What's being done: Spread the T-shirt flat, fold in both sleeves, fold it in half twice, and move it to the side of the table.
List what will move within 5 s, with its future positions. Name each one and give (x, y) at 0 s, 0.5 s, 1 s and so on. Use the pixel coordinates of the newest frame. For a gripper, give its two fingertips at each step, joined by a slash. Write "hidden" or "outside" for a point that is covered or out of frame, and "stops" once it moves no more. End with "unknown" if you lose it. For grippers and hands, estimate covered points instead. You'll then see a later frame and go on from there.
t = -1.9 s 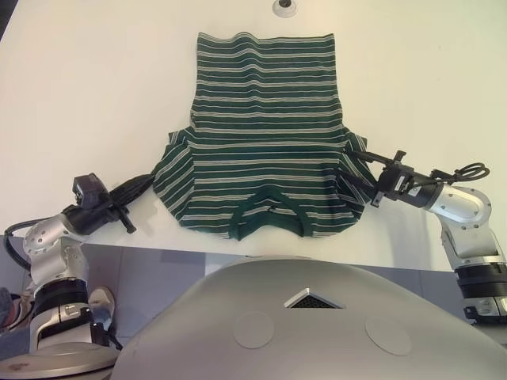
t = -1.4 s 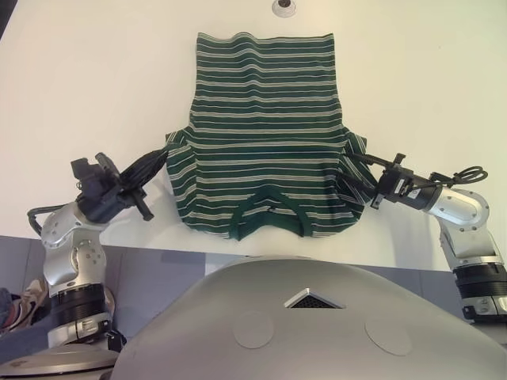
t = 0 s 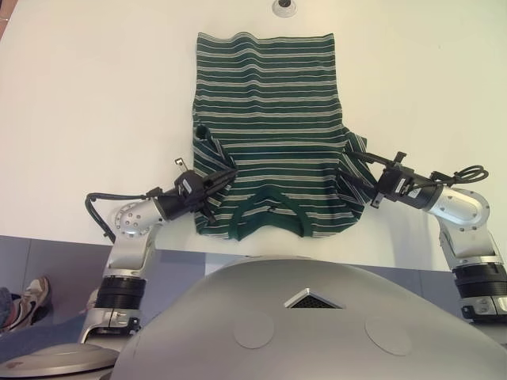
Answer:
left gripper: (236, 169)/(237, 173) (233, 166)/(238, 180) (227, 160)/(238, 181) (221, 155)/(236, 178) (220, 157)/(235, 180) (221, 158)/(235, 181) (221, 157)/(235, 180) (222, 155)/(236, 179) stops
right gripper: (343, 152)/(336, 169) (345, 152)/(334, 168) (368, 147)/(354, 166) (399, 148)/(383, 172) (391, 164)/(378, 188) (381, 174)/(370, 198) (374, 182)/(370, 192) (366, 182)/(365, 184) (356, 176)/(356, 179) (340, 175)/(340, 179) (319, 184)/(319, 187)

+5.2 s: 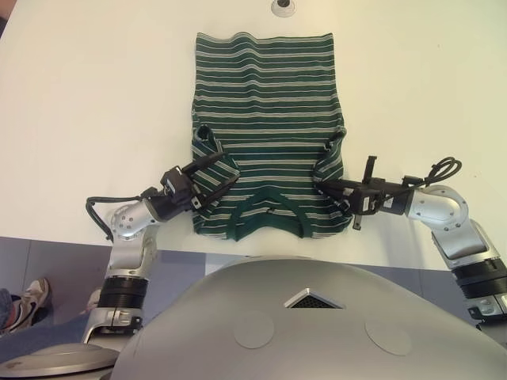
green striped T-shirt: (268, 137) (268, 137) (268, 137) (268, 137) (268, 137) (268, 137) (268, 137) (267, 137) (267, 137) (264, 142) (263, 153)
left gripper: (225, 153)/(238, 177) (227, 154)/(241, 178) (228, 164)/(239, 189) (216, 173)/(228, 199) (193, 178)/(204, 203) (191, 186)/(197, 210) (192, 193)/(196, 216) (189, 194)/(193, 215) (201, 203)/(203, 226) (205, 220)/(206, 232) (202, 226)/(202, 230)
right gripper: (316, 184)/(316, 187) (318, 180)/(316, 195) (340, 173)/(331, 206) (370, 159)/(355, 198) (372, 169)/(361, 207) (361, 190)/(356, 228) (356, 196)/(353, 228) (347, 206)/(347, 216) (343, 210)/(344, 214) (342, 214)/(343, 218) (348, 226)/(349, 230)

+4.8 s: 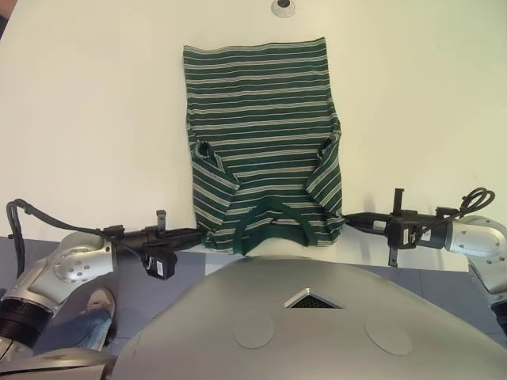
green striped T-shirt: (262, 146) (264, 158) (266, 161) (260, 117) (258, 104) (260, 98) (259, 96) (258, 95) (257, 93) (257, 93) (260, 100)
left gripper: (206, 230)/(206, 234) (192, 215)/(192, 220) (174, 194)/(173, 199) (158, 101)/(162, 106) (170, 75)/(173, 78) (175, 52)/(178, 55) (166, 54)/(185, 56) (157, 57)/(193, 58) (158, 47)/(195, 33) (134, 37)/(169, 13) (112, 12)/(146, 1)
right gripper: (342, 217)/(343, 221) (359, 227)/(359, 232) (378, 218)/(379, 224) (363, 112)/(361, 116) (345, 74)/(343, 78) (348, 53)/(345, 56) (356, 50)/(342, 54) (364, 47)/(339, 53) (375, 41)/(343, 36) (386, 22)/(351, 27) (328, 63)/(300, 114)

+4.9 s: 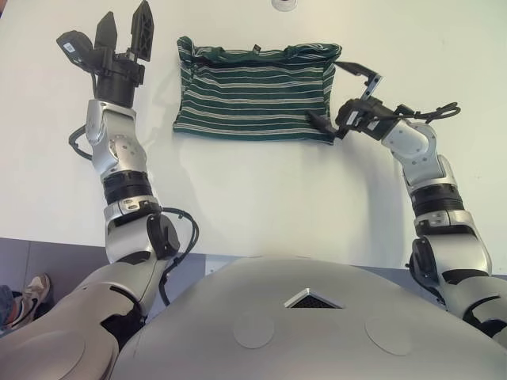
green striped T-shirt: (257, 93) (271, 128) (286, 162) (284, 164) (294, 133) (303, 118) (303, 118) (302, 118) (300, 119) stops
left gripper: (111, 11)/(145, 0) (116, 17)/(152, 7) (121, 22)/(158, 15) (130, 25)/(168, 19) (136, 23)/(175, 19) (163, 50)/(195, 60) (207, 98)/(228, 131) (241, 141)/(253, 189) (241, 147)/(248, 188) (243, 145)/(248, 175) (244, 160)/(247, 172)
right gripper: (334, 63)/(306, 112) (300, 67)/(279, 123) (266, 71)/(252, 133) (243, 71)/(233, 128) (282, 40)/(258, 86) (330, 50)/(302, 94) (361, 99)/(342, 148) (382, 140)/(371, 190) (361, 138)/(354, 186) (345, 145)/(343, 184) (340, 164)/(344, 182)

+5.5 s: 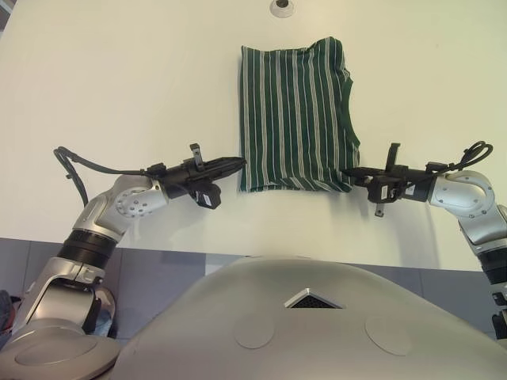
green striped T-shirt: (297, 119) (298, 119) (298, 119) (298, 120) (298, 121) (297, 123) (289, 146) (287, 144) (282, 128) (283, 124) (282, 117)
left gripper: (246, 161)/(246, 165) (251, 162)/(250, 172) (255, 164)/(253, 179) (255, 166)/(253, 181) (252, 169)/(250, 179) (248, 172)/(247, 177) (237, 178)/(233, 184) (228, 150)/(226, 156) (223, 99)/(225, 106) (223, 87)/(233, 106) (203, 70)/(231, 89)
right gripper: (341, 171)/(345, 178) (342, 171)/(346, 179) (343, 172)/(347, 179) (344, 172)/(348, 180) (346, 173)/(349, 180) (348, 174)/(351, 180) (357, 194)/(362, 200) (353, 167)/(355, 173) (338, 110)/(336, 118) (346, 99)/(335, 121) (365, 78)/(339, 102)

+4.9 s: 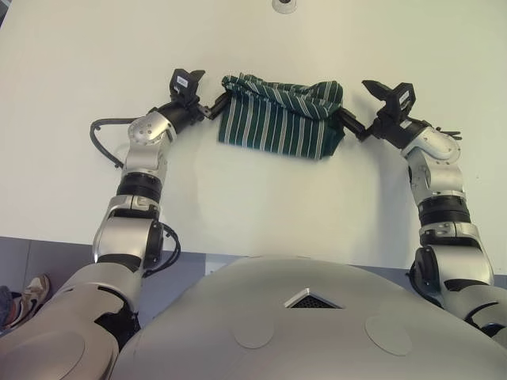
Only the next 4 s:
green striped T-shirt: (282, 118) (282, 113) (282, 111) (282, 111) (283, 109) (368, 93) (436, 89) stops
left gripper: (204, 71)/(231, 93) (200, 64)/(232, 70) (188, 56)/(222, 53) (170, 47)/(204, 41) (168, 52)/(202, 44) (165, 56)/(199, 47) (157, 53)/(196, 49) (158, 39)/(210, 50) (170, 28)/(226, 48)
right gripper: (362, 82)/(337, 111) (376, 66)/(349, 69) (349, 56)/(321, 67) (297, 48)/(268, 91) (293, 46)/(260, 91) (402, 65)/(370, 74) (494, 47)/(441, 38) (434, 17)/(360, 24) (367, 44)/(318, 60)

